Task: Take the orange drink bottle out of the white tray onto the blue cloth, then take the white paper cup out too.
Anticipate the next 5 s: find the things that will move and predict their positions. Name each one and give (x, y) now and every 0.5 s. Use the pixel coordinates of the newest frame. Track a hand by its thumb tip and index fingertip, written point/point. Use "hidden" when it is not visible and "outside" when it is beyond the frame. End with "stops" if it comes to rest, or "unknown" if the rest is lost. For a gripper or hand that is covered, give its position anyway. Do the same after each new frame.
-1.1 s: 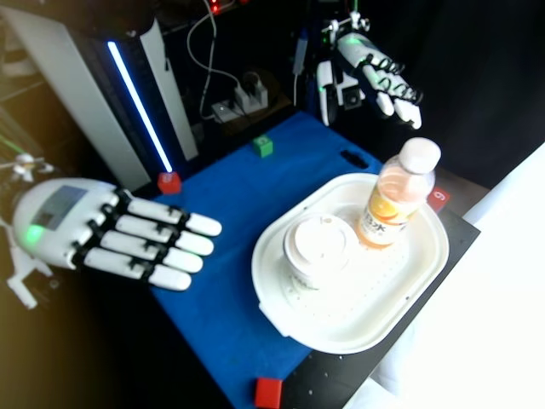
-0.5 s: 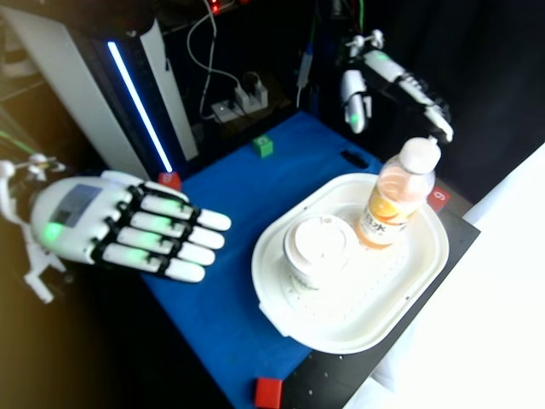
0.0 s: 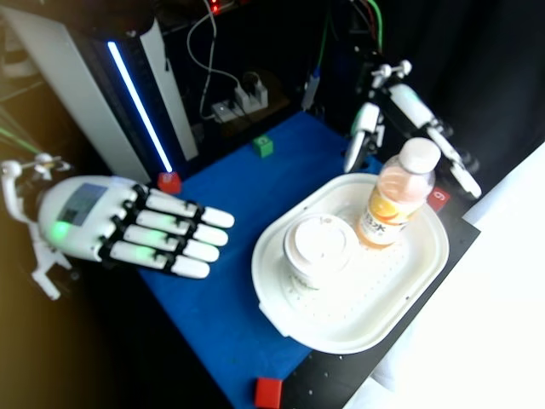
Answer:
orange drink bottle: (397, 195) (388, 193) (372, 180) (317, 131) (295, 119) (309, 140) stops
white paper cup with lid: (318, 251) (318, 251) (318, 251) (318, 251) (318, 251) (318, 251) (318, 251) (318, 251) (318, 251) (315, 247) (289, 210)
left robot hand: (174, 202)/(233, 221) (172, 204)/(236, 220) (172, 204)/(236, 221) (171, 206)/(234, 224) (170, 208)/(233, 227) (169, 208)/(233, 227) (184, 202)/(248, 219) (244, 209)/(306, 232) (304, 217)/(364, 245) (322, 214)/(375, 243) (292, 158)/(339, 180)
right robot hand: (347, 170)/(478, 195) (355, 193)/(436, 208) (339, 181)/(406, 196) (303, 126)/(349, 146) (284, 110)/(332, 130) (283, 120)/(370, 155) (297, 101)/(398, 117) (318, 97)/(412, 104) (339, 93)/(425, 90) (349, 90)/(433, 85) (350, 89)/(435, 84)

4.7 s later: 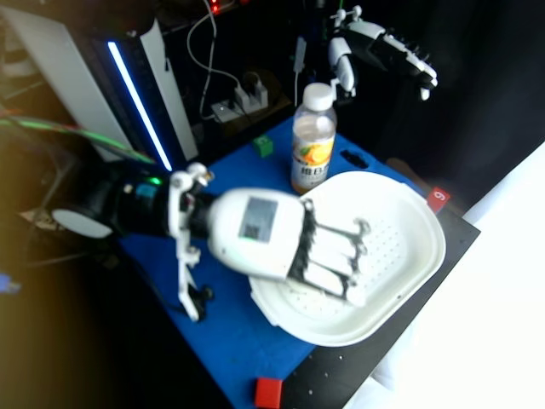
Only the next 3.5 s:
white paper cup with lid: (313, 244) (273, 188) (229, 200) (219, 210) (216, 209) (219, 206) (220, 204) (221, 201)
white perforated tray: (346, 258) (346, 258) (344, 247) (347, 256) (363, 281) (367, 285) stops
left robot hand: (318, 210)/(366, 239) (274, 124)/(321, 141) (223, 154)/(267, 166) (205, 186)/(258, 202) (200, 189)/(255, 206) (203, 174)/(258, 185) (168, 147)/(226, 151) (133, 120)/(193, 117)

